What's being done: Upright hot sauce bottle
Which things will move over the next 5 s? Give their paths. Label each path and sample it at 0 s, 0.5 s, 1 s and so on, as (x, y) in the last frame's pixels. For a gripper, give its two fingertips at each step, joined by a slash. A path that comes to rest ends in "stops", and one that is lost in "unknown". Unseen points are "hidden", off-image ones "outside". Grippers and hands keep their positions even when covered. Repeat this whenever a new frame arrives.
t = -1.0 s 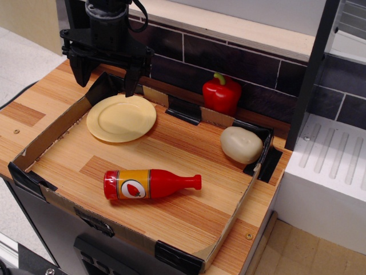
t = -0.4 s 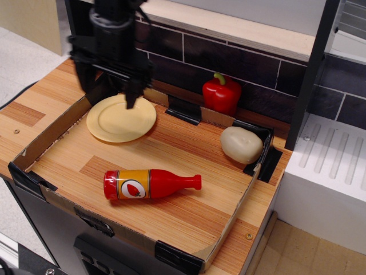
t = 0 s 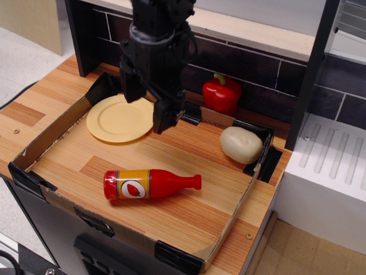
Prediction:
red hot sauce bottle: (150, 184) (150, 184) (150, 184) (150, 184) (151, 184) (145, 159) (139, 137) (156, 136) (158, 136) (149, 147) (136, 147)
black robot gripper: (130, 102)/(158, 133) (153, 129)/(165, 167) (174, 156)/(182, 198) (183, 170)/(190, 208) (190, 183)/(192, 201) (192, 146)/(196, 162) (191, 107)/(188, 121) (197, 99)/(195, 118) (187, 93)/(182, 114) (172, 104)/(166, 126) (152, 92)/(139, 118)

